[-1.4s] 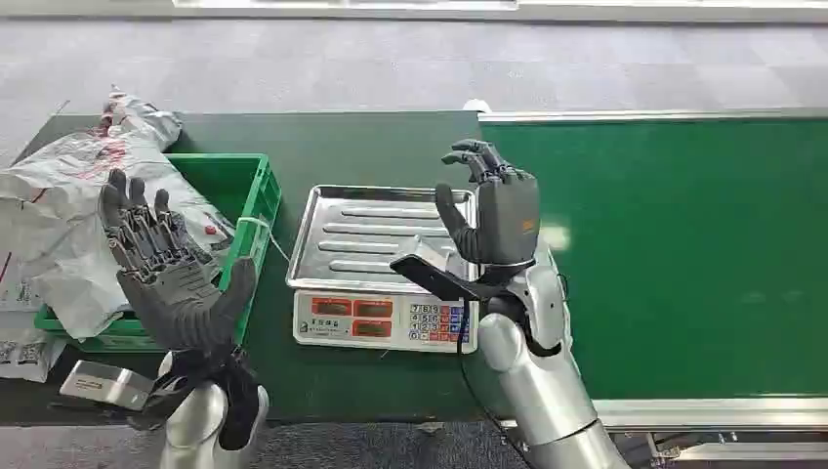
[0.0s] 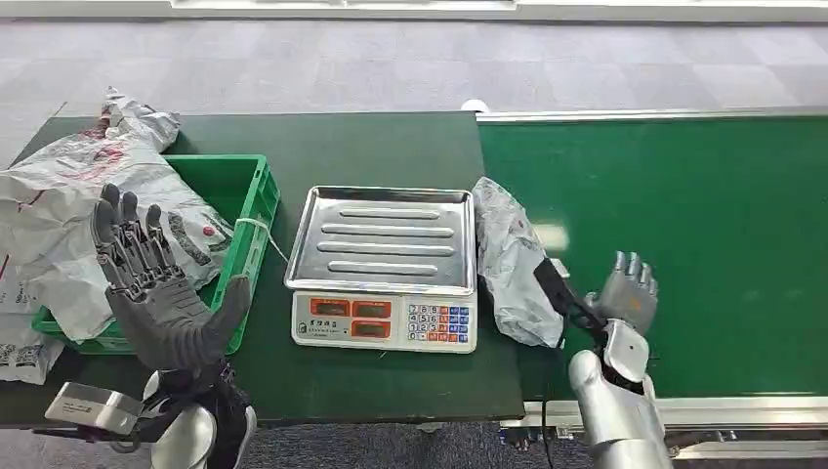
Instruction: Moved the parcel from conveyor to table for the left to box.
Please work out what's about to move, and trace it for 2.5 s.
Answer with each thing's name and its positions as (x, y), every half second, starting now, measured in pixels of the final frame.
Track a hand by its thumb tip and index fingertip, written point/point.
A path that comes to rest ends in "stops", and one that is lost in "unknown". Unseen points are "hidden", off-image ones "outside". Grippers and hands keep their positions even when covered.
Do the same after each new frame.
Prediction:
grey plastic parcel: (516, 264) (512, 264) (507, 264) (508, 275) (511, 279) (686, 189)
left robot hand: (239, 280)/(154, 209) (237, 284)/(151, 207) (233, 281)/(146, 206) (229, 280)/(141, 206) (224, 277)/(133, 206) (226, 268)/(137, 201)
right robot hand: (589, 298)/(620, 254) (512, 299)/(527, 259) (495, 301)/(507, 258) (490, 299)/(502, 266) (490, 298)/(507, 267) (626, 225)/(660, 196)

